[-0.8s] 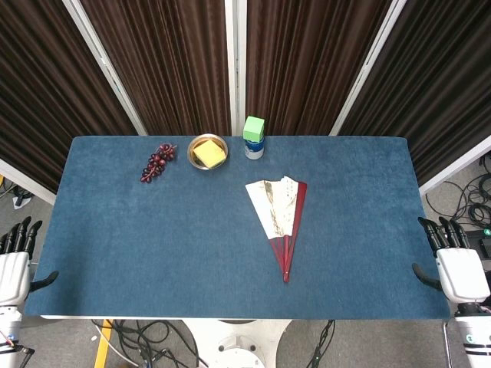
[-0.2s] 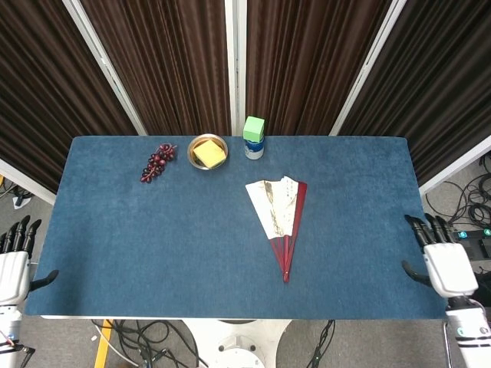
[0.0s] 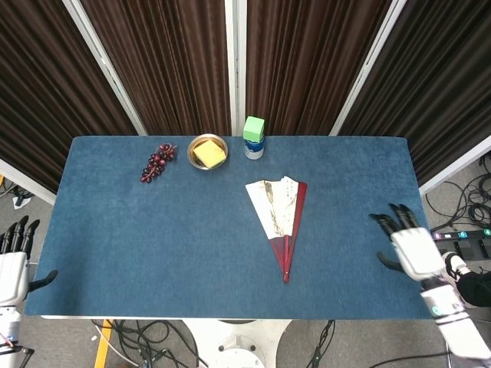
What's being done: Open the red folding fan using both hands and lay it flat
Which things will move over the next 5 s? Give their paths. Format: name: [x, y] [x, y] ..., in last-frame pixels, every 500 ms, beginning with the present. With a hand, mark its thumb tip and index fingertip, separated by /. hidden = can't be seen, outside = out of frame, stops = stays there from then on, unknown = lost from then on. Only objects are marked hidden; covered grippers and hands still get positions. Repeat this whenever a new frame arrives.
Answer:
red folding fan: [280, 216] [280, 216] [280, 216] [274, 214] [273, 212] [265, 206] [244, 203] [224, 208] [219, 207] [219, 205] [227, 199]
left robot hand: [57, 271]/[38, 220] [55, 272]/[37, 222] [53, 271]/[34, 221] [52, 266]/[33, 215] [77, 251]/[61, 197] [133, 236]/[123, 180] [183, 230]/[182, 180] [207, 226]/[210, 185] [202, 217]/[206, 192] [193, 212]/[197, 197] [176, 213]/[177, 199]
right robot hand: [378, 254]/[370, 215] [315, 242]/[303, 214] [298, 236]/[288, 215] [287, 231]/[279, 216] [273, 224]/[266, 214] [257, 216]/[247, 206] [238, 213]/[226, 201] [219, 217]/[207, 203] [216, 217]/[204, 202] [218, 216]/[204, 201] [230, 215]/[217, 201]

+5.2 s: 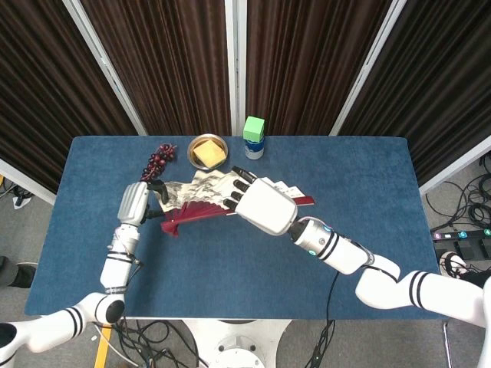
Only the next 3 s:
red folding fan: [232, 197] [231, 193] [235, 201] [244, 209] [247, 215] stops
left robot hand: [166, 214]/[166, 199] [148, 212]/[148, 198] [147, 219]/[148, 204] [151, 223]/[154, 204] [156, 224]/[161, 189] [150, 229]/[154, 183] [130, 232]/[133, 183]
right robot hand: [237, 214]/[226, 202] [250, 222]/[241, 212] [263, 233]/[255, 223] [280, 239]/[273, 228] [289, 243]/[280, 228] [307, 245]/[291, 212] [351, 240]/[330, 194]

